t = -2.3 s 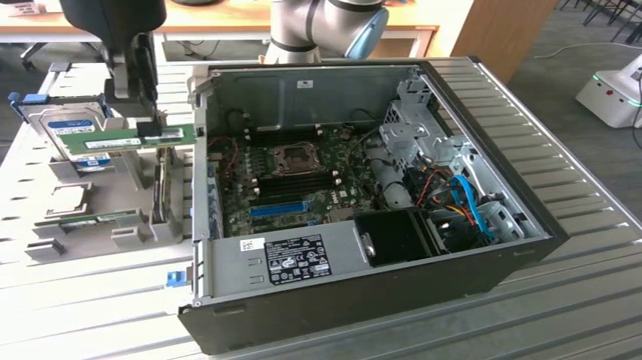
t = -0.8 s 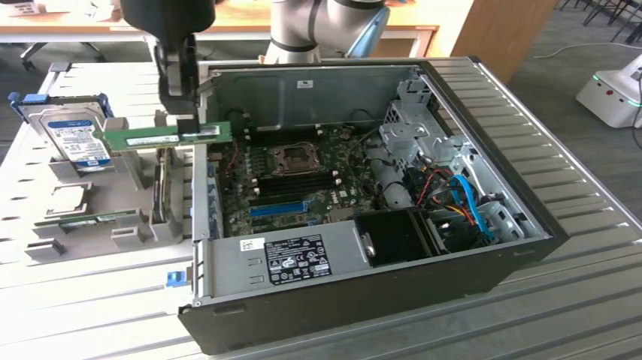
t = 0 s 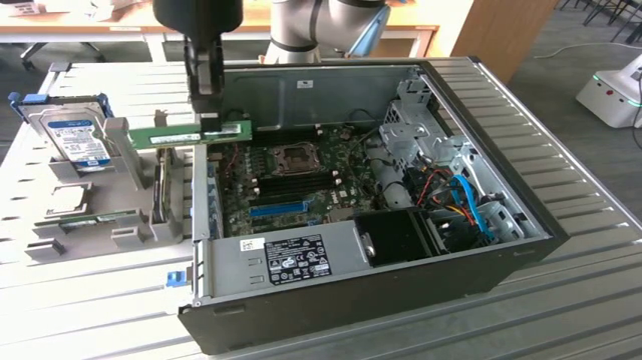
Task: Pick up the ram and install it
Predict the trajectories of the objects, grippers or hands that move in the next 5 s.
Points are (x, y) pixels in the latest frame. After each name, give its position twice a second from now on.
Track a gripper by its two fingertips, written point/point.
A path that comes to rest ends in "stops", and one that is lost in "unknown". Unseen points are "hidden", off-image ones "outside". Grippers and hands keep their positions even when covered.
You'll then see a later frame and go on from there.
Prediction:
green RAM module: (191, 135) (204, 134) (218, 133) (231, 132) (243, 131) (255, 130) (265, 129) (275, 129) (286, 128) stops
black robot gripper: (211, 131)/(212, 126) (224, 130)/(225, 125) (238, 129)/(239, 125) (251, 128)/(252, 124) (263, 128)/(264, 123) (275, 127)/(275, 123) (286, 126)/(286, 122) (296, 125)/(296, 121) (307, 124)/(307, 120) stops

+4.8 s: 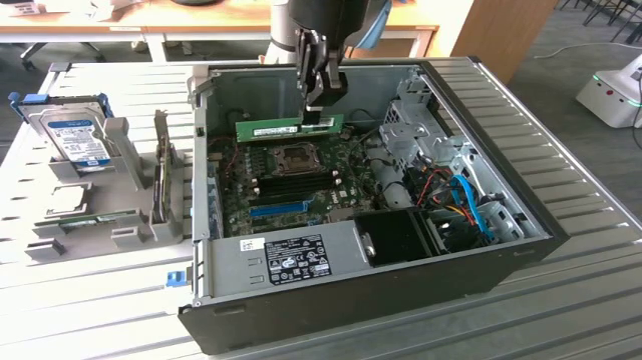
green RAM module: (290, 128) (290, 127) (288, 123) (287, 120) (286, 116) (285, 113) stops
black robot gripper: (311, 124)/(311, 120) (311, 122)/(311, 118) (309, 119)/(309, 115) (308, 115)/(308, 111) (307, 111)/(307, 107) (306, 108)/(306, 104) (305, 105)/(305, 101) stops

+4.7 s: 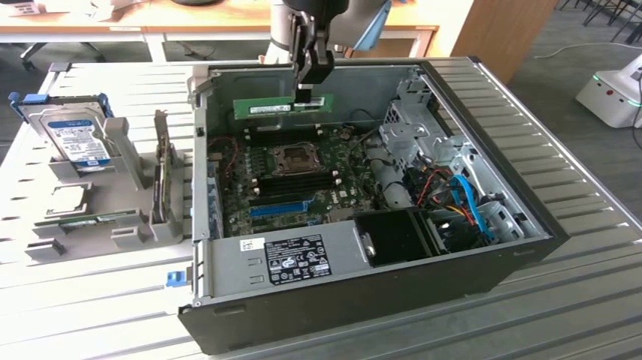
green RAM module: (283, 107) (283, 110) (283, 113) (284, 114) (286, 114) (288, 114) (291, 114) (294, 114) (296, 114) stops
black robot gripper: (303, 102)/(303, 98) (302, 105)/(302, 101) (302, 108)/(302, 104) (302, 109)/(302, 105) (304, 109)/(304, 105) (307, 109)/(307, 105) (310, 109)/(310, 105) (313, 110)/(313, 106) stops

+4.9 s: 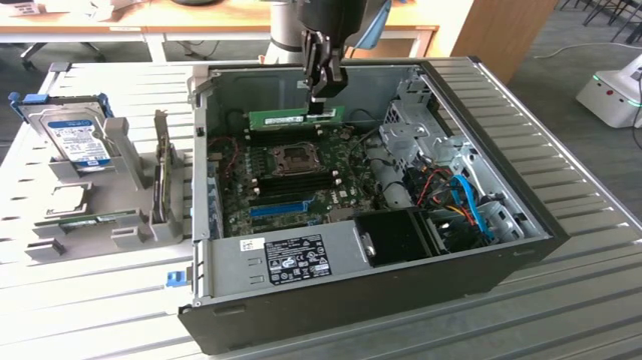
green RAM module: (297, 119) (297, 120) (297, 120) (298, 120) (299, 120) (299, 121) (299, 124) (298, 127) (298, 130) (298, 133) (298, 137)
black robot gripper: (315, 114)/(315, 110) (315, 115)/(315, 111) (315, 116)/(315, 112) (316, 116)/(316, 112) (317, 116)/(317, 112) (317, 117)/(317, 113) (317, 120)/(317, 116) (316, 123)/(316, 119) (316, 126)/(316, 122) (316, 129)/(316, 125) (316, 133)/(316, 129)

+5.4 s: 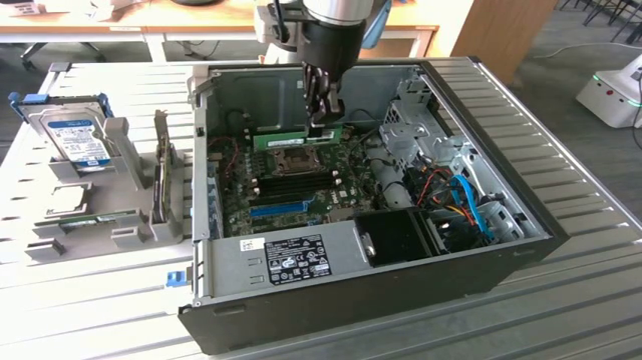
green RAM module: (298, 140) (297, 145) (296, 149) (296, 153) (296, 157) (295, 161) (295, 163) stops
black robot gripper: (315, 137)/(315, 133) (314, 141)/(314, 137) (314, 146)/(314, 142) (313, 150)/(313, 146) (313, 154)/(313, 150) (312, 158)/(312, 154) (312, 160)/(312, 156) stops

